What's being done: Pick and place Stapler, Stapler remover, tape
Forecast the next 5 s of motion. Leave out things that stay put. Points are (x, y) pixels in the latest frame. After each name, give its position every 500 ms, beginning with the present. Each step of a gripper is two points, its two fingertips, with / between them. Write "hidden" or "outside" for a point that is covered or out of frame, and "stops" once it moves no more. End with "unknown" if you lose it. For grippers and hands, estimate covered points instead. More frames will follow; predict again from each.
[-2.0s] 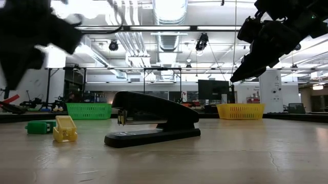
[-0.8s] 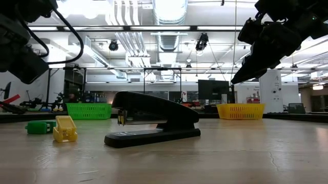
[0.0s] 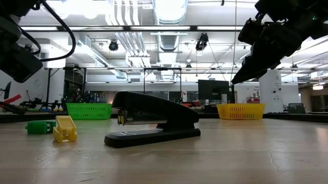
small pale teal clip: hidden hidden hidden hidden hidden (120, 75) (146, 83) (162, 83) hidden hidden hidden
small green plastic dispenser: (41, 127) (41, 127) (41, 127) (44, 127) (49, 127) (53, 127) stops
robot's left gripper: outside outside outside (27, 99)/(27, 99) (89, 78)/(89, 78) (120, 70)/(120, 70) (147, 81)/(148, 81) (165, 88)/(165, 88) (165, 100)/(167, 99) (183, 85)/(188, 82) (194, 68)/(198, 62)
robot's right gripper: (236, 79)/(233, 82) (236, 79)/(234, 82) (236, 79)/(234, 82) (235, 80)/(234, 82) (235, 80)/(234, 81) (233, 77)/(232, 79) (233, 78)/(232, 80) (234, 80)/(233, 81) (235, 82)/(234, 83) (233, 63)/(233, 63) (259, 57)/(259, 57)

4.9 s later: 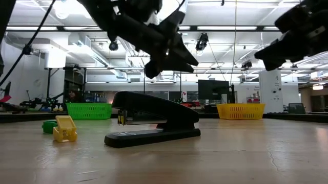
black stapler: (153, 120) (153, 120) (153, 120) (153, 120) (153, 120) (153, 120) (152, 119) (139, 101) (126, 84) (114, 76) (102, 81)
robot's left gripper: (194, 71)/(198, 65) (196, 62)/(200, 53) (181, 67)/(189, 52) (171, 81)/(186, 65) (171, 96)/(188, 86) (174, 123)/(192, 117) (170, 133)/(185, 133) (172, 121)/(181, 122) (150, 88)/(157, 89) (118, 69)/(123, 73) (99, 77)/(104, 80)
robot's right gripper: (255, 56)/(255, 56) (268, 49)/(268, 49) (267, 51)/(267, 51) stops

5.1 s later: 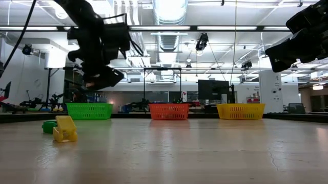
black stapler: (99, 82) (101, 83) (98, 91) (96, 97) (95, 100) (91, 103) (91, 108) (91, 111) stops
robot's left gripper: (100, 79)/(105, 83) (108, 77)/(112, 82) (103, 90)/(106, 95) (102, 92)/(105, 98) (101, 91)/(104, 98) (101, 92)/(106, 98) (110, 91)/(115, 96) (130, 88)/(132, 89) (126, 84)/(125, 83) (112, 83)/(107, 81) (88, 89)/(78, 87)

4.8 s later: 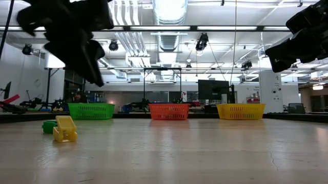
small green plastic dispenser: (53, 127) (53, 127) (53, 127) (61, 125) (72, 124) (75, 124) (74, 126) (80, 121) (101, 101) (95, 95) (91, 99)
robot's left gripper: (102, 84)/(95, 82) (74, 96)/(60, 96) (57, 120)/(41, 122) (60, 128)/(47, 132) (77, 120)/(73, 121) (76, 121)/(72, 122) (77, 131)/(72, 134) (84, 129)/(82, 131) (108, 95)/(110, 98) (109, 91)/(112, 93) (100, 96)/(104, 97)

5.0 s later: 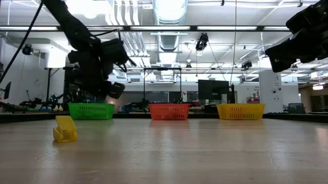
black stapler: (91, 111) (91, 111) (101, 110) (133, 112) (146, 114) (146, 114) (146, 114) (134, 113) (111, 112) (103, 112) (101, 111)
small green plastic dispenser: (91, 99) (92, 109) hidden hidden hidden hidden hidden hidden hidden hidden hidden
green plastic basket: (91, 111) (91, 111) (101, 109) (134, 111) (146, 112) (146, 112) (146, 112) (134, 112) (111, 111) (103, 111) (101, 111)
robot's left gripper: (100, 96)/(104, 97) (98, 95)/(105, 98) (105, 99)/(114, 102) (129, 99)/(135, 100) (129, 99)/(129, 99) (150, 74)/(151, 69) (142, 106)/(142, 108) (139, 111)/(139, 111) (125, 108)/(127, 109) (120, 109)/(121, 109) (116, 104)/(125, 105)

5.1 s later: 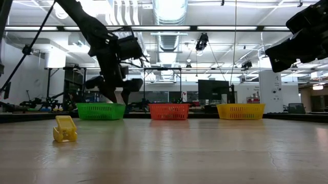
yellow staple remover: (65, 130) (65, 130) (65, 130) (65, 130) (66, 130) (69, 129) (76, 128) (113, 95) hidden hidden (111, 93)
robot's left gripper: (116, 102)/(126, 102) (134, 82)/(142, 80) (116, 67)/(106, 57) (94, 94)/(73, 90) (81, 124)/(53, 127) (78, 136)/(58, 141) (79, 133)/(73, 135) (123, 96)/(123, 98) (131, 68)/(134, 70) (119, 77)/(122, 79) (111, 89)/(115, 91)

